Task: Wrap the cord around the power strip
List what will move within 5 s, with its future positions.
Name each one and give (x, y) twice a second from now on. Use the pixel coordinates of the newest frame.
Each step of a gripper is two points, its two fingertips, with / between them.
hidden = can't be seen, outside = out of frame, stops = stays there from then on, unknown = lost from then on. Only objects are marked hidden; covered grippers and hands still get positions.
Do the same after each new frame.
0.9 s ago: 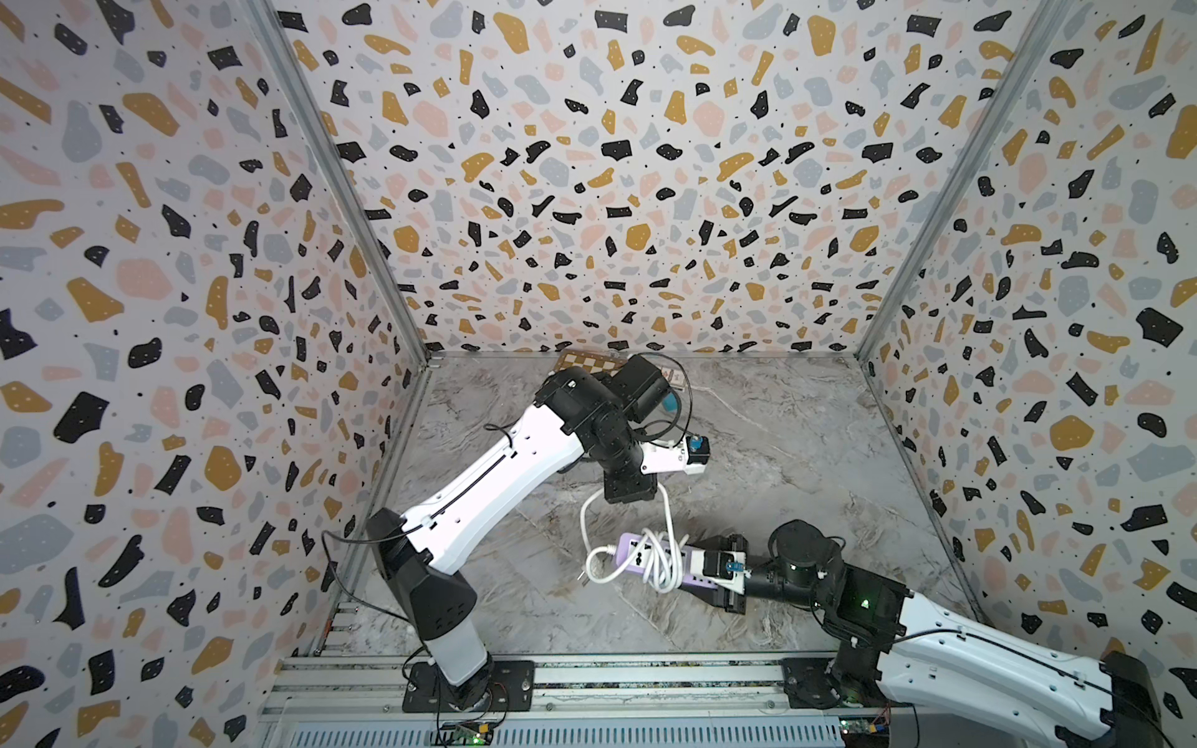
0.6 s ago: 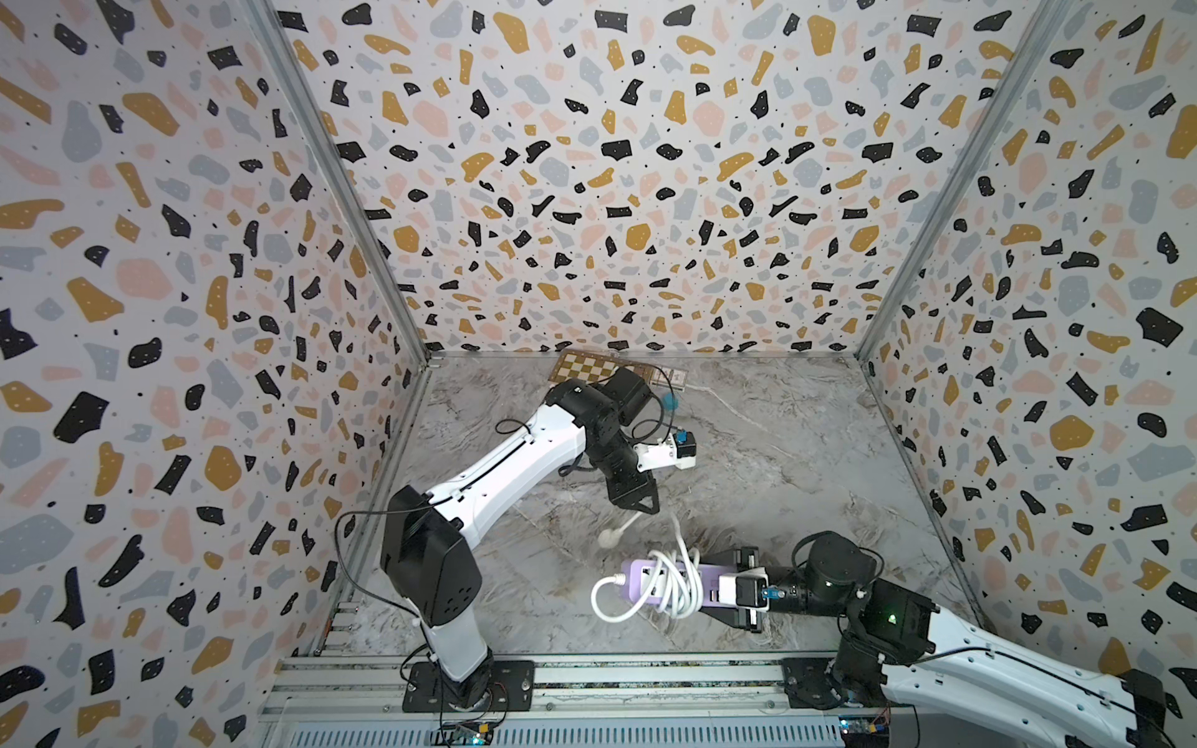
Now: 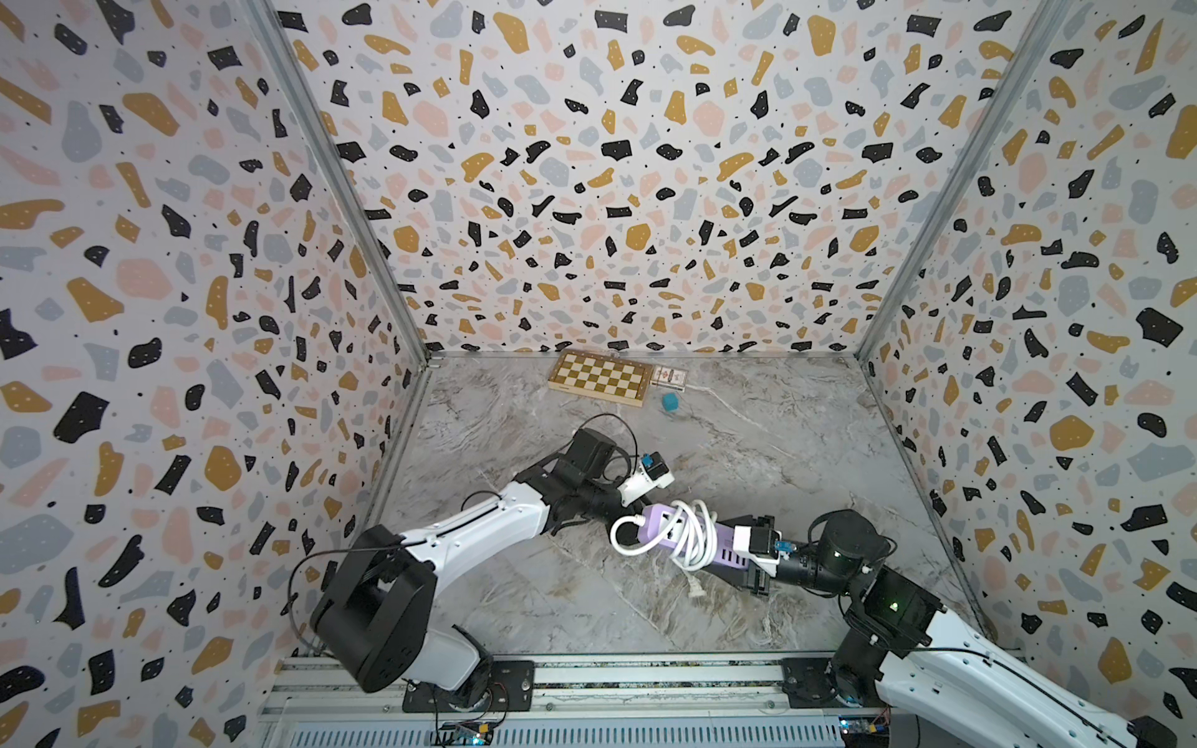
purple power strip with white cord: (694, 539) (690, 518) (690, 516) (692, 514) (698, 511) (731, 459) (735, 453) (709, 494) (689, 544) (683, 561) (675, 561)
robot's left gripper: (659, 517)/(666, 534) (648, 509)/(659, 531) (652, 522)/(666, 544) (669, 529)/(681, 551) (680, 524)/(691, 540) (681, 531)/(684, 536) (680, 540)/(681, 546) (670, 494)/(670, 501) (659, 505)/(659, 511) (679, 524)/(679, 533) (683, 524)/(683, 538)
robot's right gripper: (693, 562)/(699, 527) (692, 541)/(698, 508) (689, 540)/(694, 507) (691, 539)/(696, 506) (693, 539)/(699, 505) (711, 499)/(725, 471) (755, 471)/(776, 458) (698, 539)/(709, 512) (679, 586)/(681, 553) (687, 581)/(694, 548) (686, 577)/(692, 546)

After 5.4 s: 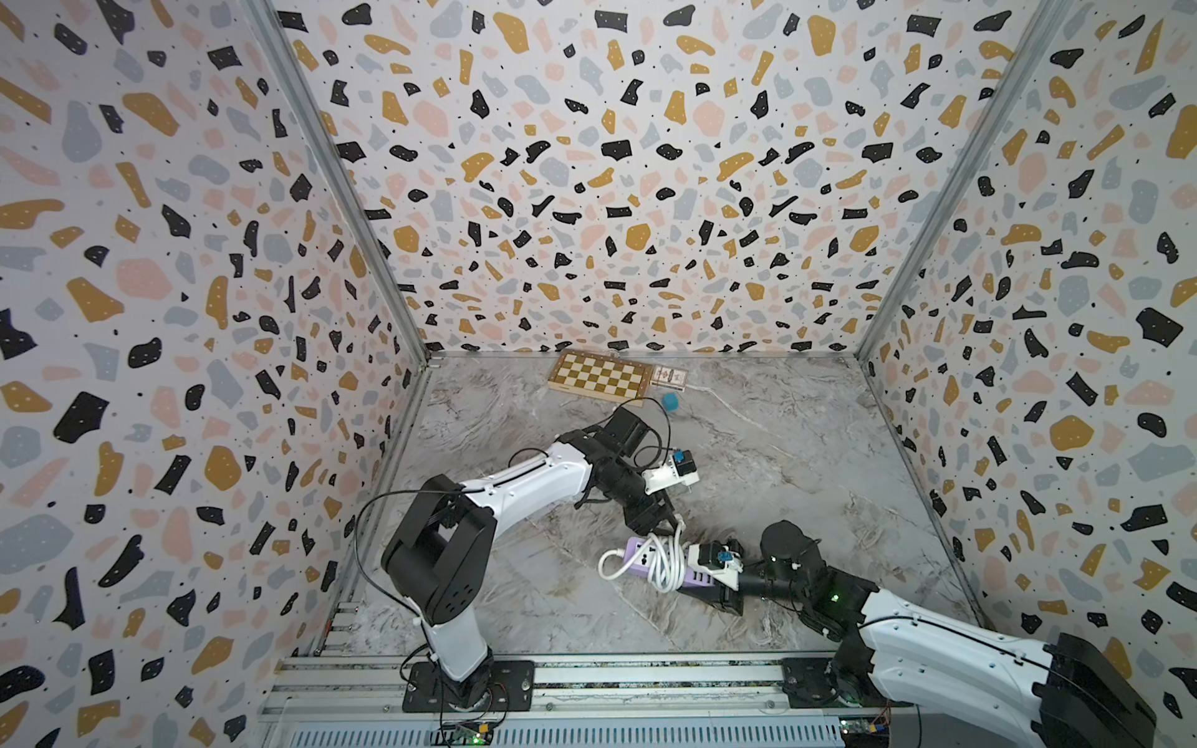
purple power strip with white cord: (666, 565) (660, 551) (653, 547) (651, 547) (656, 549) (655, 549) (653, 546) (652, 545) (656, 543) (662, 537) (665, 534)
robot's left gripper: (671, 511)/(677, 533) (648, 462)/(671, 498) (613, 469)/(639, 502) (596, 449)/(622, 483) (641, 510)/(657, 521) (662, 521)/(673, 530) (664, 523)/(673, 530) (664, 522)/(671, 528) (659, 512)/(675, 524) (656, 510)/(674, 524) (638, 467)/(659, 483)
robot's right gripper: (677, 588)/(681, 559) (669, 576)/(676, 551) (664, 568)/(671, 545) (663, 570)/(669, 546) (664, 567)/(672, 544) (663, 570)/(673, 543) (662, 565)/(675, 539) (660, 554)/(672, 536) (661, 550)/(675, 528) (665, 527)/(682, 502) (695, 496)/(717, 473)

